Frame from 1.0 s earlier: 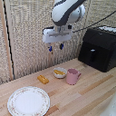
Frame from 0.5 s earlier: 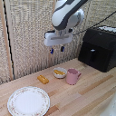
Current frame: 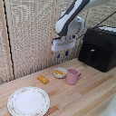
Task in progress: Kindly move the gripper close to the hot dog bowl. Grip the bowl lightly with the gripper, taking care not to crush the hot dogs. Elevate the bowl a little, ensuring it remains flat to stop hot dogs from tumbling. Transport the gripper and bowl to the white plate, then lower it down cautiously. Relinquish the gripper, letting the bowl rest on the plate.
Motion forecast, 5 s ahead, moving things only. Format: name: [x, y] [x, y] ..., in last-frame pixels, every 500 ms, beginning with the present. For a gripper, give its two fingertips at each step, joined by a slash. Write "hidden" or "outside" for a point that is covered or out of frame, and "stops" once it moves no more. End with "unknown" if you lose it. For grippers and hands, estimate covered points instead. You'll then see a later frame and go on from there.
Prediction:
small white bowl: [60, 73] [60, 73] [60, 73] [60, 71] [59, 70] [58, 68] [60, 61] [57, 54] [49, 51] [38, 54] [29, 67]
yellow toy hot dog: [59, 72] [59, 72] [59, 72] [59, 70] [58, 69] [57, 67] [59, 60] [56, 53] [47, 50] [37, 54] [27, 67]
gripper: [67, 55]/[59, 57] [69, 61]/[62, 63] [69, 66]/[62, 68] [67, 70]/[61, 72] [65, 70]/[62, 71] [64, 67]/[64, 67] [66, 59]/[65, 59] [62, 52]/[62, 52] [55, 47]/[54, 47] [45, 52]/[44, 52] [36, 64]/[35, 64]

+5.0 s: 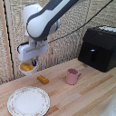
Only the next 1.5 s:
small white bowl: [29, 67] [26, 79] [27, 90] [27, 100]
yellow toy hot dog: [27, 67] [24, 79] [25, 90] [26, 99]
gripper: [36, 64]/[35, 64] [33, 76]/[32, 76] [33, 88]/[32, 88] [33, 97]/[33, 97]

